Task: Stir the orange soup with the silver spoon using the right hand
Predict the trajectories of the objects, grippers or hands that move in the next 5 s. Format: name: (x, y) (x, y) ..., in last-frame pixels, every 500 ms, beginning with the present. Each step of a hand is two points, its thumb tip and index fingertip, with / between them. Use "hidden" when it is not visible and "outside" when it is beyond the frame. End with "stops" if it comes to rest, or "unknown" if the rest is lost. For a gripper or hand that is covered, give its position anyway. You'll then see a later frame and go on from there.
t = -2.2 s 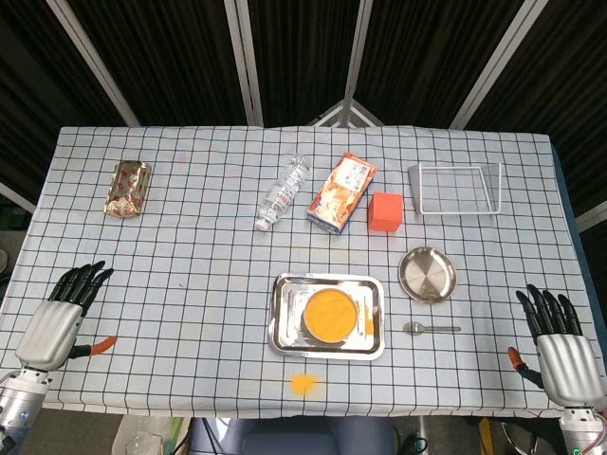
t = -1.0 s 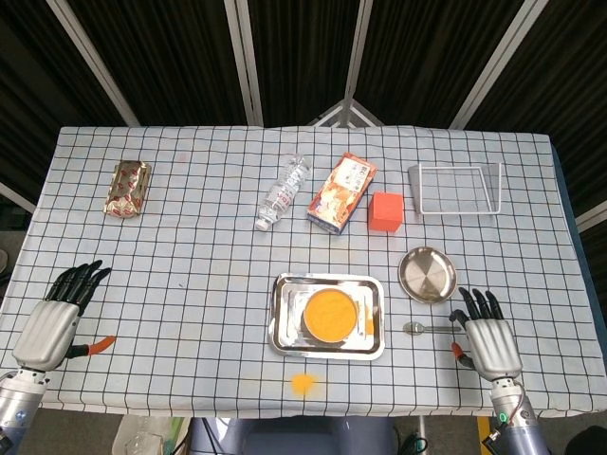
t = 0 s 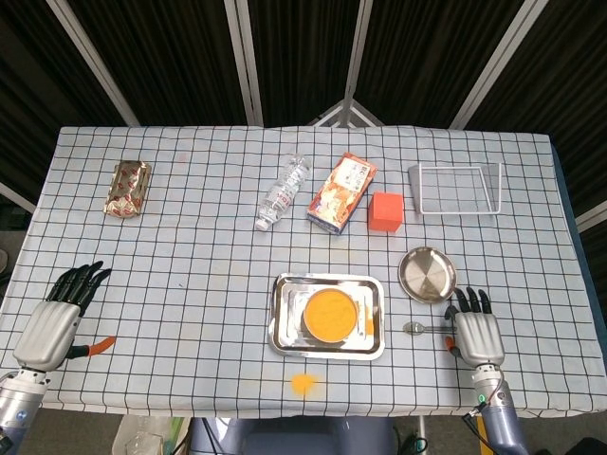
silver spoon: (430, 329) (430, 329) (430, 328) (431, 325) (432, 320) (425, 307) (374, 315) (347, 307) (347, 309) (346, 315) (347, 315)
right robot hand: (448, 337)/(447, 318) (448, 335)/(448, 322) (448, 333)/(449, 324) (450, 329)/(451, 323) (452, 325)/(452, 318) (445, 311)/(445, 304) (397, 316)/(396, 309) (370, 309)/(369, 301) (369, 308)/(368, 296) (372, 308)/(366, 280) (375, 309)/(370, 285)

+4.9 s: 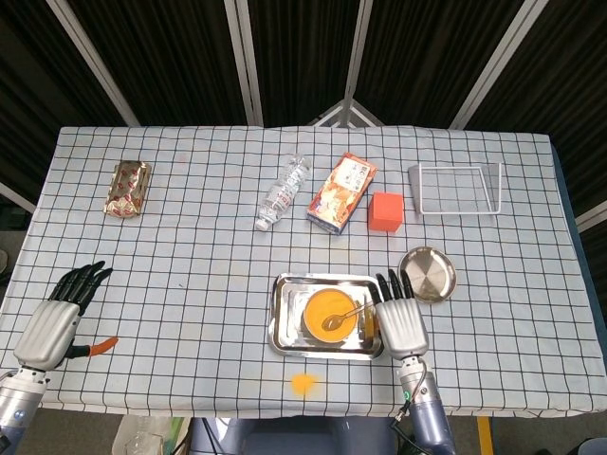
right robot hand: (376, 309)/(371, 284) (371, 313)/(368, 294) (371, 320)/(369, 307) (376, 327)/(373, 314) (375, 331)/(372, 317) (373, 332)/(369, 316) (370, 333)/(366, 316) stops

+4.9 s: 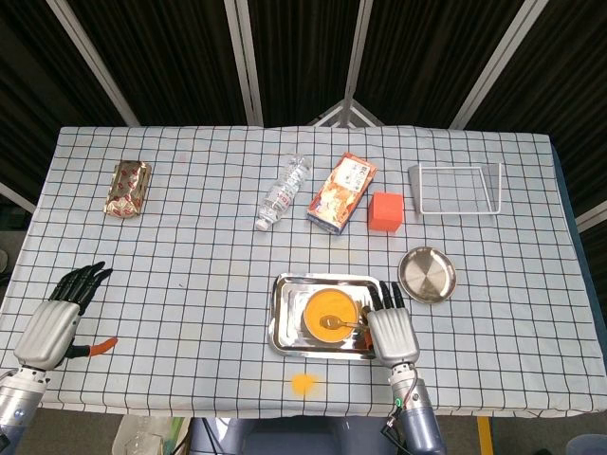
silver spoon: (346, 324) (346, 324) (346, 324) (346, 326) (346, 327) (345, 316) (348, 305) (347, 307) (352, 307) (358, 303) (354, 309)
right robot hand: (367, 330)/(365, 316) (367, 329)/(365, 316) (368, 328)/(366, 315) (368, 328)/(366, 315) (368, 327)/(366, 314) (367, 316)/(365, 305) (368, 313)/(366, 300) (366, 312)/(363, 297) (368, 311)/(365, 296) (373, 308)/(370, 293) (366, 313)/(362, 299)

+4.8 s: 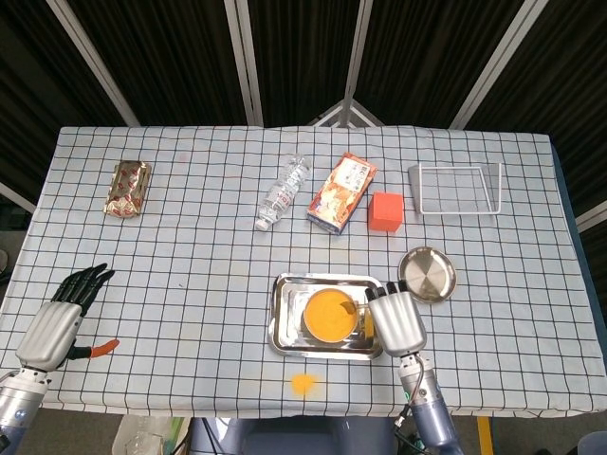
silver spoon: (358, 306) (347, 314) (352, 309) (356, 306) (354, 312) (347, 315) (343, 318) stops
right robot hand: (372, 310)/(368, 296) (358, 318)/(352, 303) (364, 312)/(359, 297) (368, 309)/(364, 293) (363, 315)/(359, 300) (353, 319)/(348, 305) (348, 321)/(343, 307) (347, 322)/(343, 307) (346, 322)/(343, 309) (352, 327)/(348, 311) (344, 318)/(341, 307)

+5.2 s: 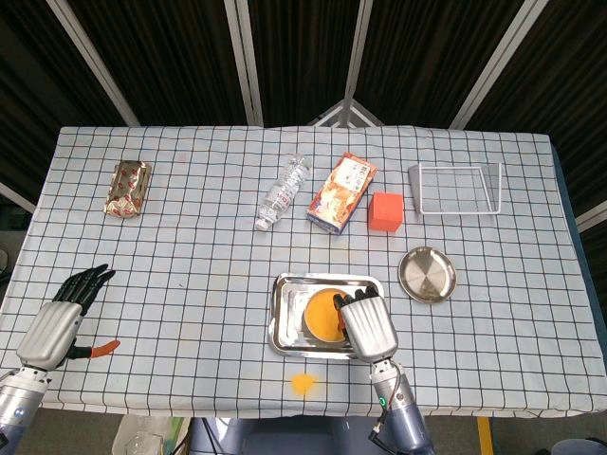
silver spoon: (342, 321) (334, 320) (336, 313) (340, 313) (338, 313) (344, 310) (342, 313) (334, 308) (331, 305) (346, 311) (341, 310)
right robot hand: (340, 315)/(338, 305) (331, 315)/(326, 305) (333, 305)/(328, 296) (336, 303)/(331, 294) (334, 303)/(329, 295) (341, 295)/(339, 289) (340, 298)/(337, 293) (331, 289)/(328, 285) (327, 289)/(324, 284) (344, 294)/(341, 289) (340, 291)/(336, 287)

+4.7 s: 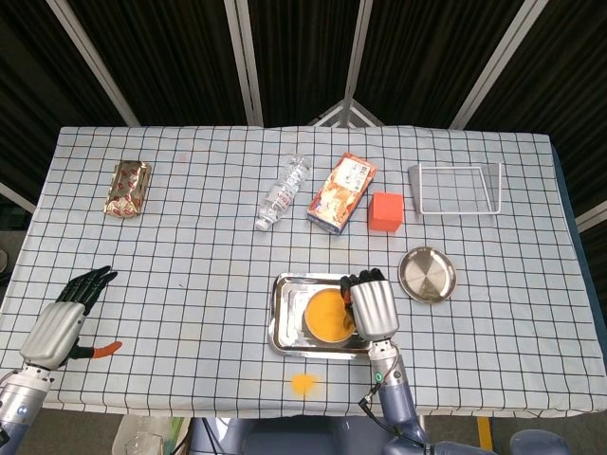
silver spoon: (348, 312) (336, 309) (328, 305) (330, 299) (327, 301) (333, 303) (341, 305) (340, 300) (335, 292) (338, 297) (342, 304)
right robot hand: (347, 294)/(343, 289) (335, 290)/(331, 285) (326, 285)/(322, 281) (328, 280)/(324, 276) (325, 282)/(321, 278) (333, 283)/(330, 280) (343, 286)/(339, 283) (342, 279)/(337, 277) (337, 271)/(332, 269) (340, 276)/(336, 274) (348, 284)/(343, 282)

